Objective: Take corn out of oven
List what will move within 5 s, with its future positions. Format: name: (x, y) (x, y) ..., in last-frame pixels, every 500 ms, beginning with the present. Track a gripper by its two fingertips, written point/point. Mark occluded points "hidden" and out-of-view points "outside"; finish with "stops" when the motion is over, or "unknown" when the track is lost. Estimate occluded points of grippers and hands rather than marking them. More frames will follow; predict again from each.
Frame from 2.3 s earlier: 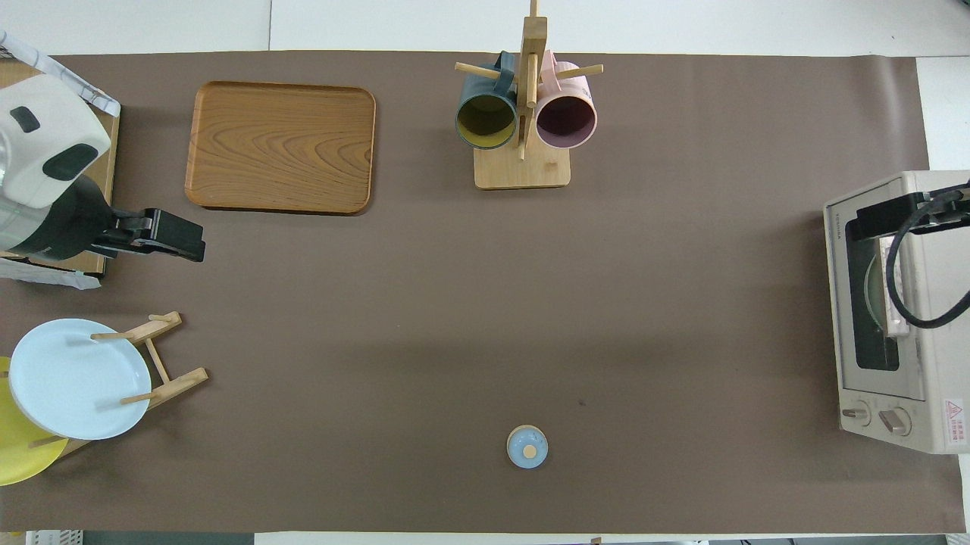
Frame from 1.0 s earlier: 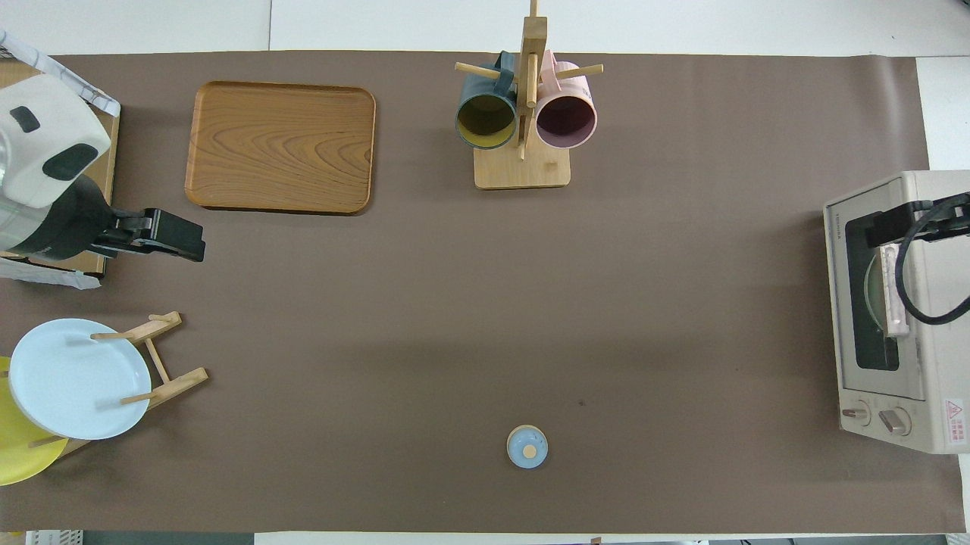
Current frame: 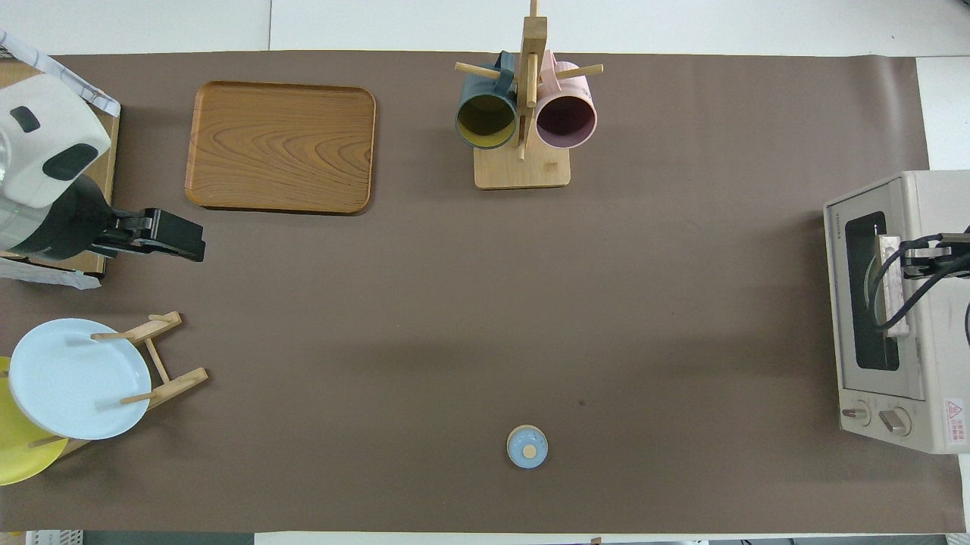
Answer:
toaster oven door: (873, 288) (873, 288) (873, 288) (873, 288) (864, 289) (831, 290) (797, 295) (790, 297) stops
robot's right gripper: (912, 269)/(911, 269) (900, 283)/(899, 283) (900, 286)/(900, 286) (901, 288)/(900, 288) (882, 287)/(882, 287) (817, 281)/(817, 281) (743, 275)/(743, 275) (730, 277)/(729, 277) (728, 277)/(727, 277) (724, 279)/(723, 279) (698, 274)/(697, 274)

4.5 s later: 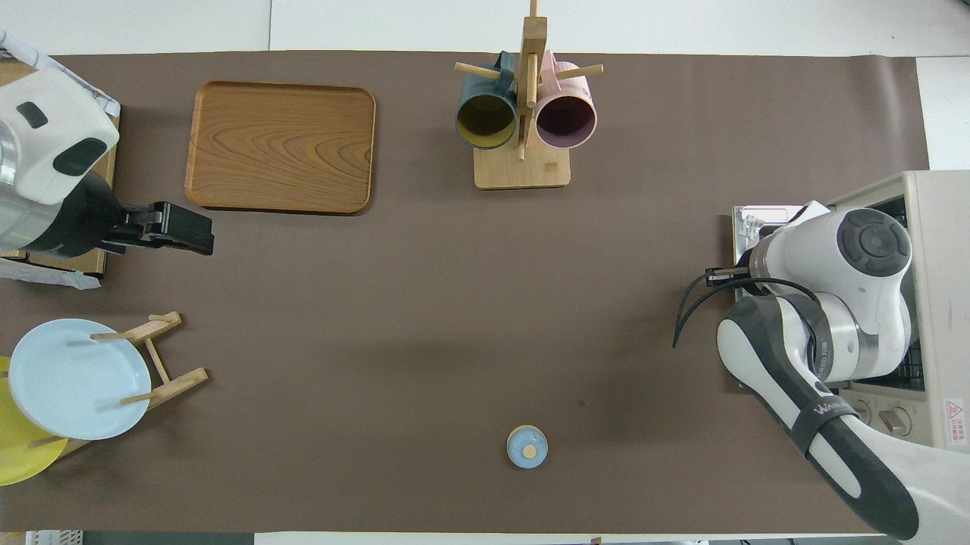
pale green plate: hidden (909, 294) hidden hidden hidden (868, 289) (856, 291) (811, 302) (639, 314) (544, 328) (507, 335)
yellow corn cob: hidden (879, 301) hidden hidden hidden (842, 297) (841, 297) hidden (655, 315) (561, 333) (512, 341)
robot's right gripper: (725, 279)/(724, 279) (695, 274)/(695, 274) (804, 278)/(777, 278) (821, 283)/(795, 284) (817, 286)/(794, 287) (811, 295)/(807, 296) (788, 288)/(786, 288) (693, 289)/(691, 289) (545, 309)/(543, 309) (461, 321)/(460, 321) (453, 326)/(446, 325)

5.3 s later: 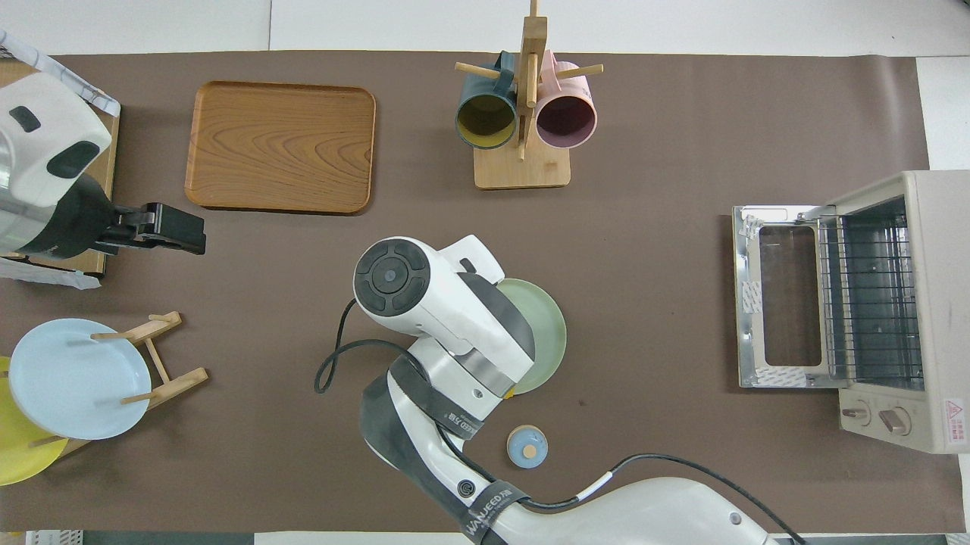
toaster oven door: (787, 297) (787, 297) (787, 297) (787, 297) (787, 297) (787, 297) (824, 292) (873, 288) stops
yellow corn cob: (497, 342) (496, 342) (496, 342) (496, 342) (496, 342) (496, 342) (492, 341) (448, 304) (350, 214) (289, 159) (273, 144)
robot's left gripper: (192, 241)/(109, 242) (224, 254)/(144, 252) (373, 298)/(305, 288) (501, 332)/(441, 330) (524, 330)/(470, 331) (525, 330)/(472, 331) (511, 329)/(482, 330) (477, 295)/(445, 299) (356, 204)/(322, 210) (306, 136)/(274, 142) (284, 134)/(254, 141)
robot's right gripper: (466, 316)/(441, 313) (582, 296)/(579, 295) (695, 291)/(694, 291) (724, 291)/(724, 291) (728, 291)/(727, 291) (733, 291)/(733, 291) (809, 285)/(808, 286) (900, 284)/(899, 285) (914, 271)/(913, 271) (904, 278)/(892, 279) (934, 275)/(857, 279)

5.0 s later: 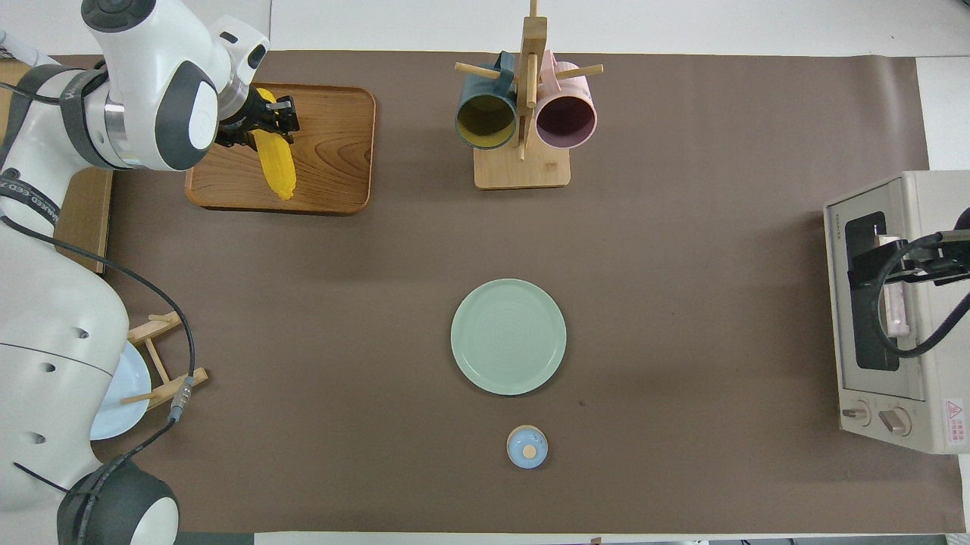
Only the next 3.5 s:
yellow corn cob: (273, 144) (280, 148) (280, 141) stops
robot's left gripper: (284, 134)/(254, 141) (292, 135)/(263, 142) (291, 131)/(263, 139) (298, 126)/(246, 139) (243, 120)/(178, 136) (174, 174)/(94, 190) (140, 258)/(53, 273) (134, 276)/(47, 285)
robot's right gripper: (934, 275)/(857, 279) (938, 272)/(853, 278) (939, 261)/(854, 267) (944, 264)/(859, 269) (950, 264)/(865, 268) (964, 262)/(877, 265) outside/(883, 263) outside/(885, 263)

